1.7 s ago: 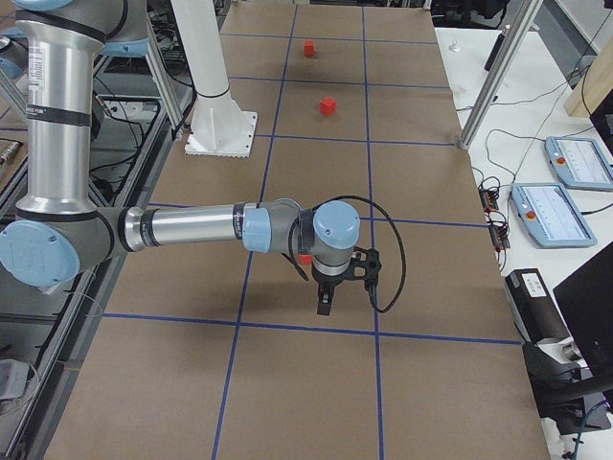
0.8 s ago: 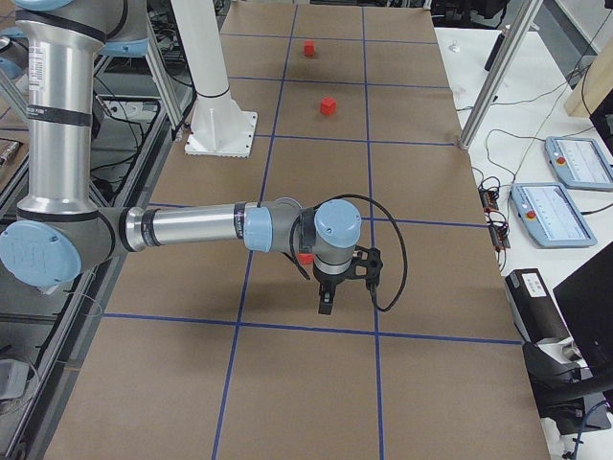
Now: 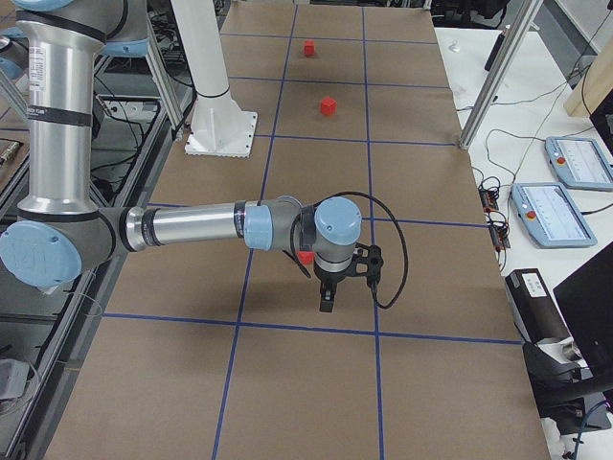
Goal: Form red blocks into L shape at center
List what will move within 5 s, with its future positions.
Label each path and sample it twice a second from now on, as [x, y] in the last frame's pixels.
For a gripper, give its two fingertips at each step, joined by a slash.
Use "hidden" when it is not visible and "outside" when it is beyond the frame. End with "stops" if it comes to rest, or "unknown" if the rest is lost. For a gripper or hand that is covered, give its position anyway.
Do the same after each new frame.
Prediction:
robot's left gripper: outside [359, 14]/[358, 22] [346, 44]/[352, 53] [336, 67]/[347, 77] [334, 80]/[347, 89] [329, 89]/[342, 98] [327, 93]/[340, 103] [324, 96]/[336, 106] [323, 99]/[335, 109] [323, 100]/[334, 110] [323, 101]/[330, 107]

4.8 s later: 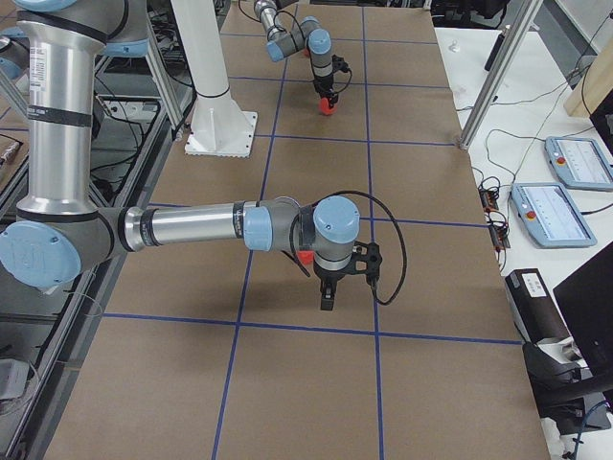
red cube: [327, 106] [331, 107] [337, 111] [347, 129] [348, 130] [350, 132] stops
robot's left gripper: [324, 102]/[331, 108] [326, 99]/[332, 105] [335, 107]/[338, 114] [345, 124]/[346, 132] [349, 126]/[350, 134] [351, 126]/[351, 134] [351, 129]/[350, 137] [350, 130]/[350, 138] [350, 130]/[349, 138] [350, 125]/[350, 139] [352, 122]/[352, 135]
robot's right gripper: [329, 270]/[327, 303] [329, 269]/[327, 302] [330, 268]/[328, 301] [331, 267]/[329, 300] [331, 267]/[329, 300] [331, 267]/[329, 300] [331, 267]/[329, 300] [331, 267]/[329, 300] [331, 268]/[329, 301] [331, 267]/[330, 300] [343, 247]/[345, 279]

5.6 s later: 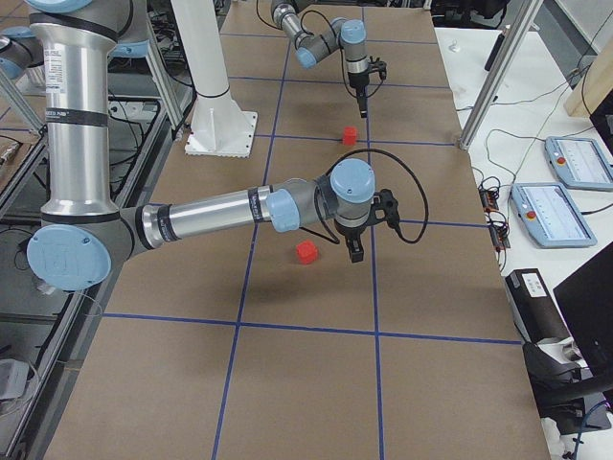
red cube: [306, 252] [306, 252] [306, 252] [306, 252] [306, 252] [306, 252] [306, 252] [310, 247] [320, 230] [330, 213] [331, 184]
robot's left gripper: [362, 106]/[363, 118] [363, 89]/[365, 100] [362, 84]/[365, 94] [363, 67]/[364, 78] [363, 61]/[363, 71] [363, 60]/[363, 71] [363, 60]/[363, 71] [363, 61]/[363, 71] [363, 61]/[363, 71] [362, 59]/[362, 70] [361, 54]/[359, 64]
robot's right gripper: [346, 224]/[354, 255] [330, 219]/[343, 244] [319, 219]/[332, 242] [312, 224]/[325, 246] [306, 231]/[319, 251] [302, 237]/[314, 257] [298, 239]/[310, 259] [297, 246]/[307, 262] [302, 245]/[309, 257] [323, 214]/[329, 226] [327, 153]/[331, 164]

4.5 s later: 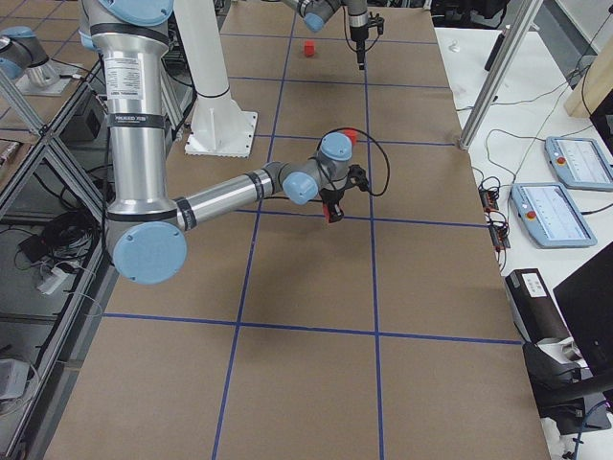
red cube: [331, 212] [331, 181] [330, 149] [330, 120] [331, 125] [335, 130] [338, 133] stops
robot's left gripper: [362, 59]/[361, 70] [361, 53]/[359, 63] [366, 35]/[364, 45] [364, 26]/[362, 35] stops
robot's right gripper: [326, 208]/[332, 220] [326, 148]/[329, 159] [320, 126]/[322, 136] [326, 118]/[326, 127] [329, 123]/[328, 132] [334, 128]/[334, 136] [335, 131]/[335, 139] [336, 131]/[336, 140] [337, 131]/[337, 140] [338, 126]/[337, 140] [345, 119]/[345, 135]

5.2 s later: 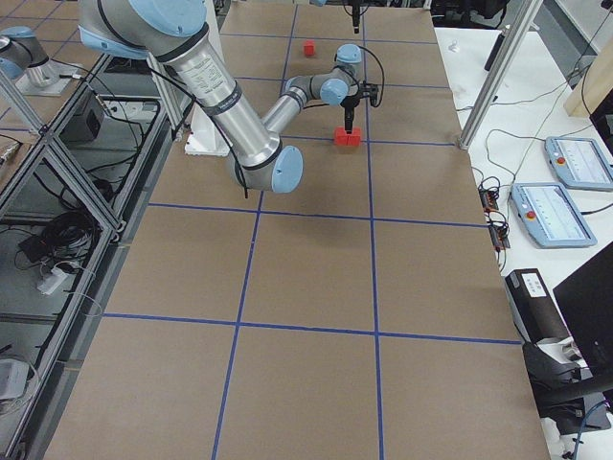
red cube: [309, 48] [309, 48] [309, 48] [309, 48] [309, 48] [309, 48] [309, 48] [310, 48] [324, 59] [338, 69] [349, 80]
robot's left gripper: [357, 24]/[356, 33] [338, 22]/[340, 29] [328, 32]/[330, 40] [319, 34]/[320, 43] [313, 38]/[314, 47] [308, 41]/[309, 50] [308, 42]/[308, 50] [309, 45]/[309, 50] [315, 45]/[316, 51] [331, 61]/[338, 66] [349, 84]/[358, 88]
robot's right gripper: [350, 117]/[349, 133] [354, 134]/[355, 151] [355, 150]/[357, 167] [355, 151]/[357, 169] [355, 151]/[357, 169] [355, 152]/[357, 169] [354, 151]/[357, 169] [355, 151]/[357, 169] [354, 150]/[356, 168] [355, 153]/[357, 171] [361, 165]/[365, 183]

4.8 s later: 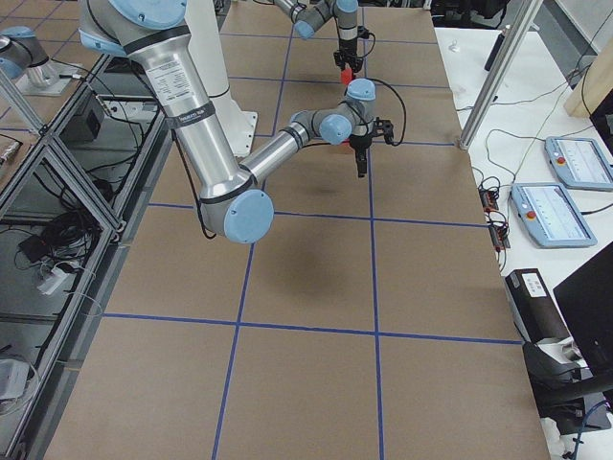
red cube: [347, 76] [352, 88] [357, 101] [360, 109] hidden hidden hidden hidden hidden hidden hidden
robot's left gripper: [343, 75]/[352, 79] [354, 97]/[365, 100] [355, 107]/[367, 109] [354, 114]/[366, 115] [357, 117]/[368, 118] [353, 120]/[365, 122] [351, 122]/[362, 123] stops
robot's right gripper: [358, 158]/[361, 176] [362, 173]/[368, 192] stops

